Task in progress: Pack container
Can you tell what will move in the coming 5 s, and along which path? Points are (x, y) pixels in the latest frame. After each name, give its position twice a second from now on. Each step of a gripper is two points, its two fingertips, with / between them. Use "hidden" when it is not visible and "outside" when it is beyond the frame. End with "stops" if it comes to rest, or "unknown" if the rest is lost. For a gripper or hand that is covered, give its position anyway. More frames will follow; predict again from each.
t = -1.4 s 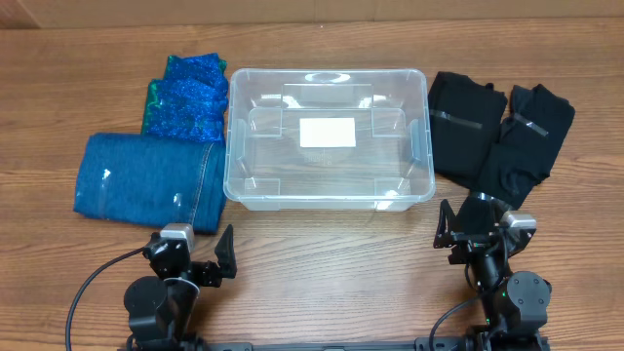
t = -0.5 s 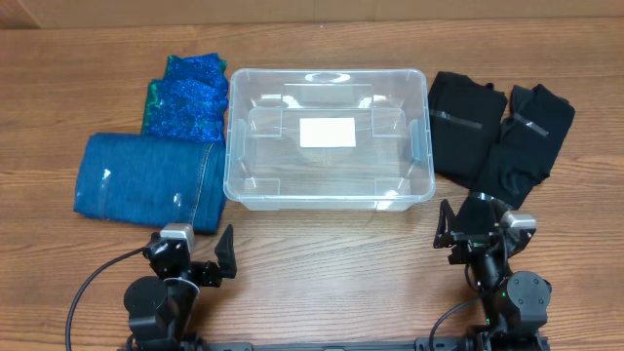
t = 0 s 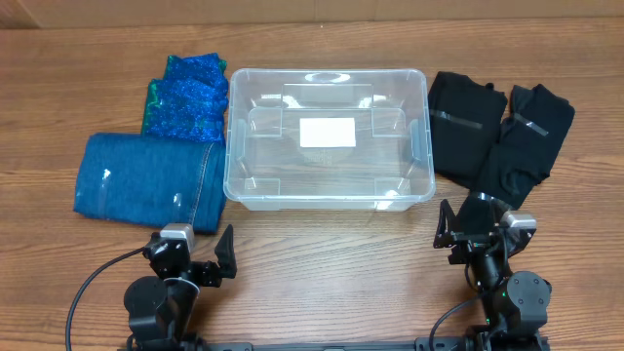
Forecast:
folded blue jeans: (150, 181) (150, 181) (150, 181) (150, 181) (150, 181) (150, 181) (150, 181) (150, 181) (145, 163) (136, 133) (127, 103)
left gripper: (156, 233)/(230, 225) (156, 233)/(230, 225) (156, 233)/(230, 225) (150, 232)/(220, 225) (142, 229)/(223, 219) (123, 163)/(209, 160) (84, 153)/(134, 164) (71, 163)/(101, 179) (76, 149)/(99, 162) (79, 121)/(92, 129) (82, 92)/(86, 96)

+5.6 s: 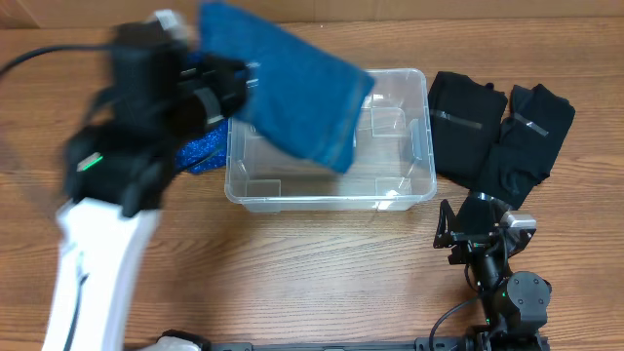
folded blue jeans: (286, 86) (361, 133) (348, 142) (334, 152) stops
blue sequined garment: (192, 110) (192, 110) (192, 110) (192, 110) (194, 110) (197, 112) (199, 101) (309, 71) (396, 114) (392, 130) (379, 143)
left gripper: (246, 66)/(250, 72) (334, 101)/(337, 107) (229, 83)/(243, 101) (124, 64)/(149, 95) (154, 89)/(175, 109) (174, 113)/(185, 123) (181, 89)/(185, 94) (294, 48)/(299, 57) (394, 66)/(399, 87) (401, 87)/(402, 110) (392, 113)/(390, 141)

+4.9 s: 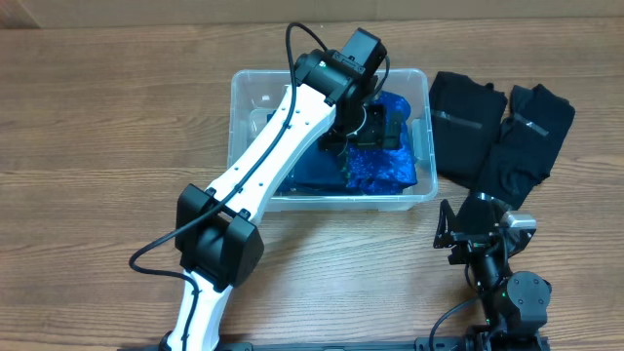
blue sequined garment: (380, 143) (373, 143) (372, 145) (369, 145) stops
long black taped garment: (496, 195) (496, 195) (496, 195) (496, 195) (496, 195) (496, 195) (496, 195) (488, 178) (474, 151) (460, 123) (392, 133)
left gripper: (396, 117)/(395, 144) (374, 99)/(370, 130) (350, 119)/(347, 148) (245, 69)/(253, 115) (156, 30)/(175, 91) (147, 32)/(169, 94) stops
right gripper: (445, 200)/(493, 201) (445, 200)/(493, 201) (444, 201)/(495, 202) (442, 205)/(503, 210) (443, 200)/(509, 203) (492, 172)/(517, 147) (526, 198)/(519, 156) (510, 206)/(501, 169) (480, 183)/(476, 158) (450, 161)/(450, 146) (421, 151)/(416, 133)

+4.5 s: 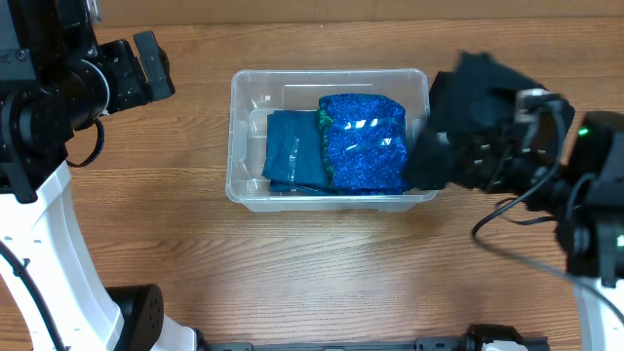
long black taped garment: (460, 123) (392, 133) (324, 143) (284, 149) (284, 149) (284, 149) (284, 149) hidden hidden hidden hidden
wide black taped garment: (464, 128) (464, 128) (464, 128) (464, 128) (464, 128) (463, 127) (436, 128) (377, 134) (317, 141) (283, 144) (285, 145)
right gripper: (450, 161)/(450, 146) (421, 151)/(416, 133) (392, 141)/(382, 120) (437, 143)/(424, 114) (514, 156)/(504, 123) (482, 153)/(480, 134) (451, 150)/(451, 136) (398, 155)/(398, 136) (344, 161)/(346, 135) (356, 162)/(355, 131) (467, 159)/(459, 122)

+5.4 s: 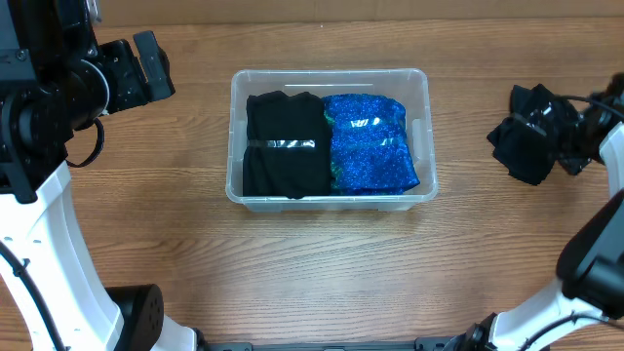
small black taped garment: (532, 134) (527, 131) (522, 129) (520, 128) (516, 125) (508, 136) (413, 122) (378, 135) (369, 148) (367, 151) (367, 153)
right gripper: (556, 156)/(541, 114) (546, 155)/(533, 119) (535, 154)/(524, 123) (543, 162)/(528, 126) (535, 154)/(526, 130) (524, 140)/(522, 128) (431, 131)/(430, 119) (394, 147)/(394, 125) (386, 151)/(386, 119) (366, 149)/(365, 119) (367, 160)/(367, 130)

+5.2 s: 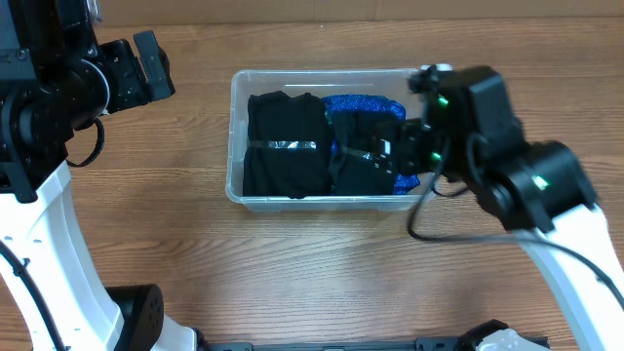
left gripper: (147, 32)/(169, 94) (147, 32)/(169, 94) (147, 32)/(169, 94) (147, 32)/(169, 94) (147, 32)/(169, 94) (147, 32)/(169, 94) (147, 35)/(169, 97) (113, 93)/(171, 129) (102, 179)/(200, 174) (151, 227)/(229, 219) (164, 232)/(238, 227)
right gripper: (378, 164)/(378, 132) (479, 152)/(536, 147) (481, 180)/(550, 183) (448, 208)/(505, 208) (434, 218)/(486, 217) stops

